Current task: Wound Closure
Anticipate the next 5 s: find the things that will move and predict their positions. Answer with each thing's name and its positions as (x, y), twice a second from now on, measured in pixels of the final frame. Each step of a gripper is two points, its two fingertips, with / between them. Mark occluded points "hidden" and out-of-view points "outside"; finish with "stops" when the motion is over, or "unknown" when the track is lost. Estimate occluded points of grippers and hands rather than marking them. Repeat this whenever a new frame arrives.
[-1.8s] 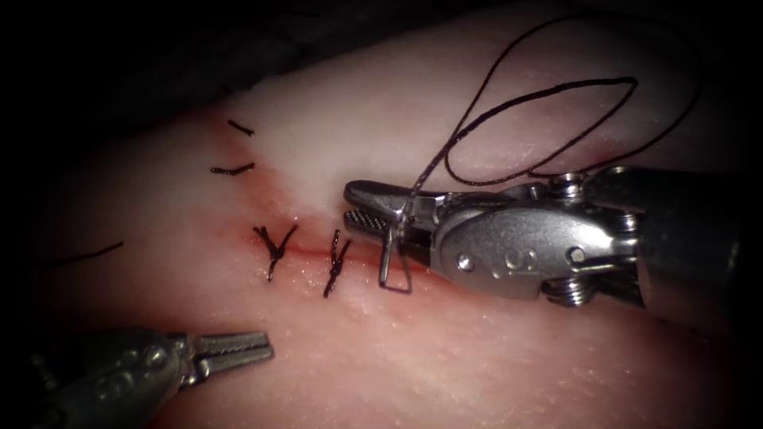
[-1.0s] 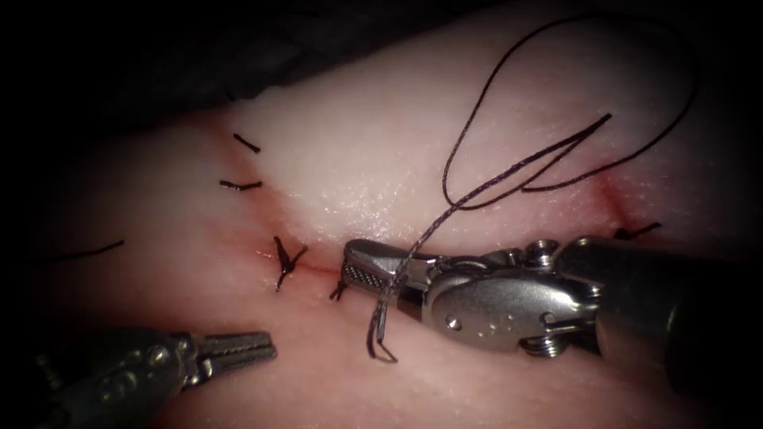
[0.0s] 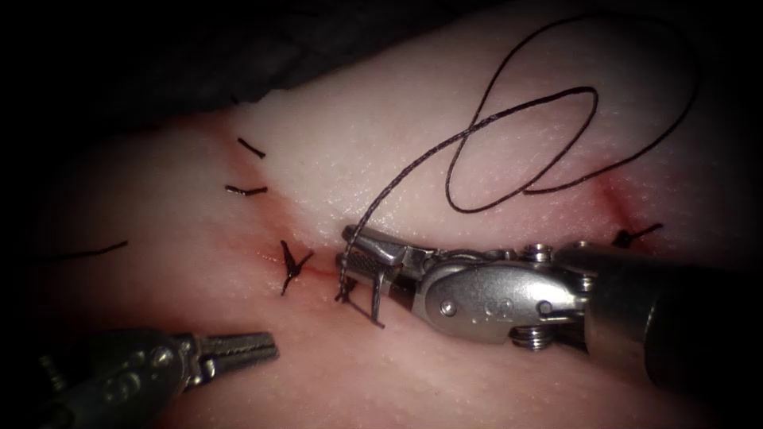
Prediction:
curved suture needle: (379, 284) (384, 297) (385, 313) (400, 313) (417, 297) (419, 279) (410, 297) (397, 295) (384, 278) (379, 275) (366, 259)
black suture thread: (538, 141) (544, 151) (545, 161) (554, 169) (563, 168) (563, 159) (568, 180) (561, 178) (551, 169) (546, 167) (533, 152)
left gripper: (272, 337)/(278, 353) (272, 338)/(278, 354) (273, 340)/(279, 355) (276, 341)/(282, 357) (285, 340)/(291, 356) (334, 313)/(339, 328) (388, 341)/(392, 356) (386, 390)/(389, 405) stops
right gripper: (343, 232)/(337, 260) (349, 243)/(342, 271) (350, 258)/(343, 288) (365, 254)/(358, 283) (382, 234)/(373, 260) (385, 224)/(375, 248) (406, 244)/(398, 288) (460, 284)/(451, 362) (419, 249)/(418, 333) (361, 223)/(380, 292) (324, 235)/(335, 284)

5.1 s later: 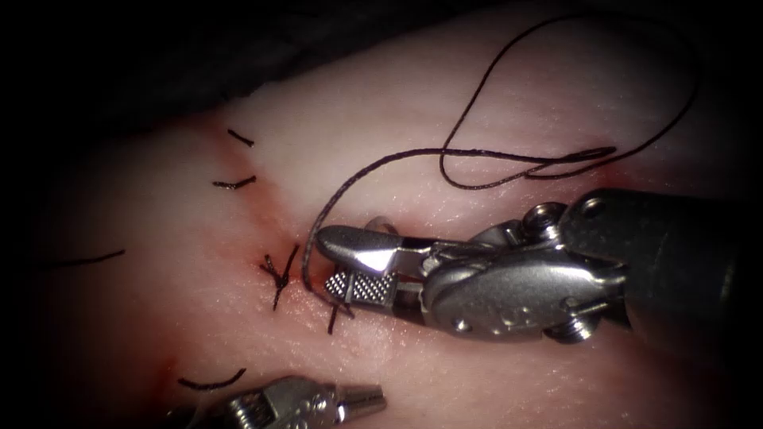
curved suture needle: (362, 255) (391, 260) (389, 277) (392, 290) (380, 283) (373, 277) (369, 276) (382, 295) (388, 316) (387, 316) (418, 311)
black suture thread: (529, 148) (548, 135) (543, 144) (542, 168) (531, 166) (525, 164) (524, 163) (531, 180) (532, 189) (527, 188) (550, 174)
left gripper: (380, 391)/(384, 405) (377, 392)/(381, 408) (376, 393)/(380, 409) (381, 393)/(384, 408) (379, 392)/(382, 407) (377, 392)/(381, 406) (377, 392)/(380, 406) (368, 394)/(372, 408) (355, 392)/(358, 406) stops
right gripper: (317, 238)/(325, 284) (361, 250)/(360, 275) (364, 262)/(358, 295) (396, 270)/(384, 334) (425, 259)/(421, 330) (368, 229)/(377, 295) (331, 231)/(347, 294) (335, 256)/(344, 285) (347, 285)/(351, 303) (350, 281)/(348, 302) (382, 273)/(381, 296)

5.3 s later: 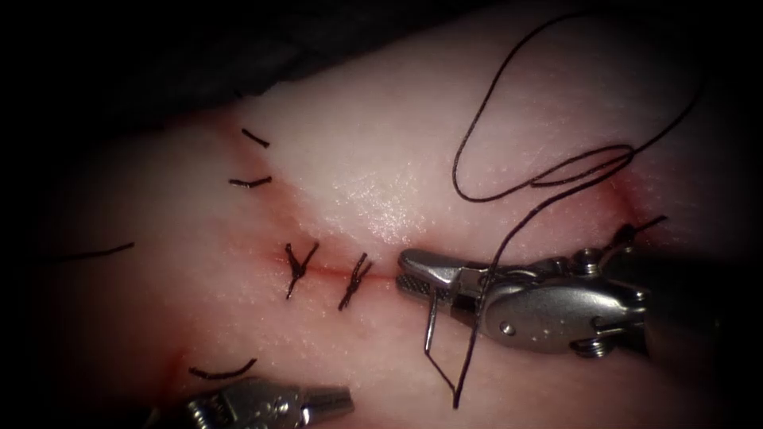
curved suture needle: (433, 302) (418, 291) (426, 285) (420, 276) (405, 279) (389, 282) (384, 282) (368, 276) (370, 256) (392, 230) (401, 229)
black suture thread: (564, 168) (554, 156) (558, 139) (555, 120) (546, 124) (535, 127) (530, 127) (511, 125) (511, 114) (535, 96) (545, 87)
left gripper: (348, 392)/(353, 408) (391, 315)/(397, 330) (401, 319)/(404, 332) (392, 354)/(395, 367) (389, 361)/(393, 375) (387, 365)/(390, 379) (385, 367)/(388, 381) (384, 369)/(387, 382) (386, 368)/(389, 381) (391, 367)/(395, 380) (393, 367)/(397, 380)
right gripper: (399, 257)/(397, 280) (384, 247)/(381, 272) (385, 241)/(381, 267) (382, 254)/(380, 280) (403, 233)/(397, 293) (409, 210)/(401, 297) (376, 217)/(376, 284) (356, 241)/(356, 278) (358, 228)/(356, 250) (379, 191)/(375, 213) (390, 172)/(380, 197)

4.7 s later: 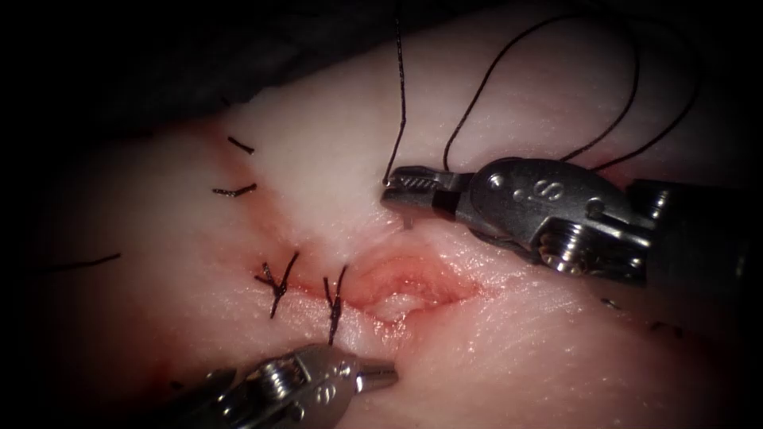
curved suture needle: (401, 220) (397, 234) (380, 243) (380, 238) (378, 238) (380, 239) (379, 233) (377, 224) (380, 235) (385, 250) (384, 240)
black suture thread: (545, 89) (538, 87) (509, 90) (505, 92) (501, 93) (504, 92) (512, 88) (521, 83) (520, 87) (531, 93) (523, 89)
left gripper: (393, 366)/(397, 379) (391, 367)/(395, 380) (379, 371)/(382, 384) (359, 382)/(362, 396) stops
right gripper: (387, 176)/(383, 198) (383, 172)/(372, 196) (359, 163)/(348, 190) (390, 118)/(371, 182) (356, 177)/(335, 257) (354, 168)/(332, 253) (349, 163)/(330, 220) (341, 162)/(328, 185) (340, 157)/(324, 176) (371, 198)/(356, 211) (362, 184)/(349, 199)

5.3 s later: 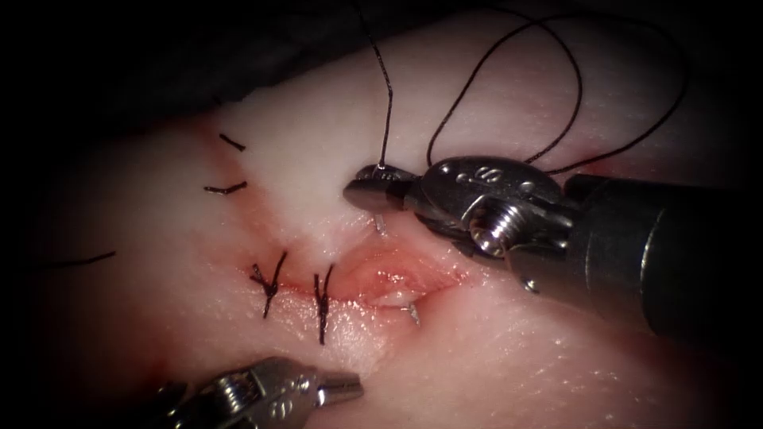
curved suture needle: (383, 234) (387, 239) (387, 244) (390, 245) (397, 246) (402, 245) (397, 260) (388, 288) (392, 280) (401, 267) (408, 261)
black suture thread: (519, 87) (527, 87) (525, 88) (521, 87) (531, 87) (540, 87) (537, 92) (531, 100) (529, 96) (534, 92) (542, 92)
left gripper: (359, 378)/(362, 392) (359, 379)/(362, 393) (359, 379)/(362, 393) (359, 379)/(362, 394) (360, 380)/(363, 395) (361, 382)/(364, 396) (359, 382)/(362, 396) (356, 381)/(359, 396) (362, 355)/(365, 385) (387, 323)/(387, 379) (420, 307)/(417, 372)
right gripper: (356, 175)/(345, 192) (355, 125)/(351, 204) (356, 148)/(367, 233) (350, 176)/(358, 224) (365, 179)/(363, 201) (379, 175)/(372, 196) (375, 191)/(367, 210) (367, 218)/(357, 236) (395, 189)/(389, 218) (434, 152)/(433, 188) (459, 138)/(461, 172)

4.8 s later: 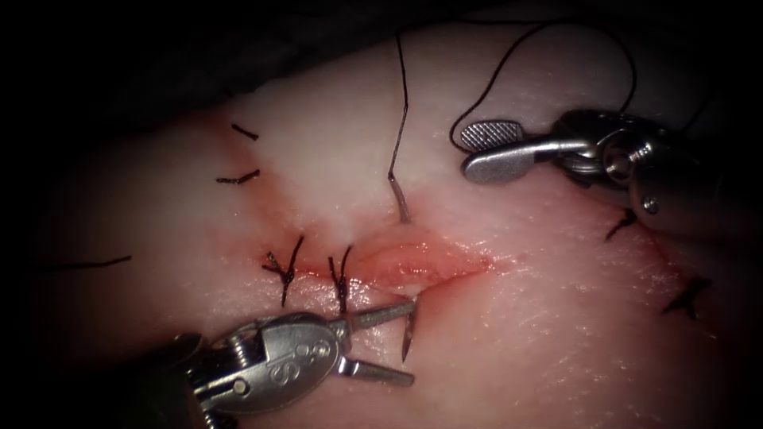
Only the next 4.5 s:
curved suture needle: (409, 265) (406, 254) (403, 244) (397, 284) (389, 338) (386, 378) (392, 369) hidden (340, 363) (334, 362)
black suture thread: (542, 93) (542, 90) (542, 87) (536, 96) (530, 112) (531, 126) (545, 130) (559, 144) (521, 162) (519, 160)
left gripper: (416, 306)/(412, 381) (425, 309)/(423, 358) (434, 311)/(434, 334) (423, 334)/(425, 357) (410, 359)/(411, 380) (403, 378)/(400, 400) (403, 347)/(402, 377) (394, 260)/(395, 293) (427, 408)/(426, 426) outside
right gripper: (460, 136)/(463, 169) (457, 141)/(459, 175) (454, 147)/(455, 181) (446, 158)/(444, 186) (438, 166)/(434, 189) (434, 171)/(431, 195) (447, 189)/(445, 214) (478, 221)/(475, 244) (602, 286)/(610, 324) (506, 327)/(501, 375)

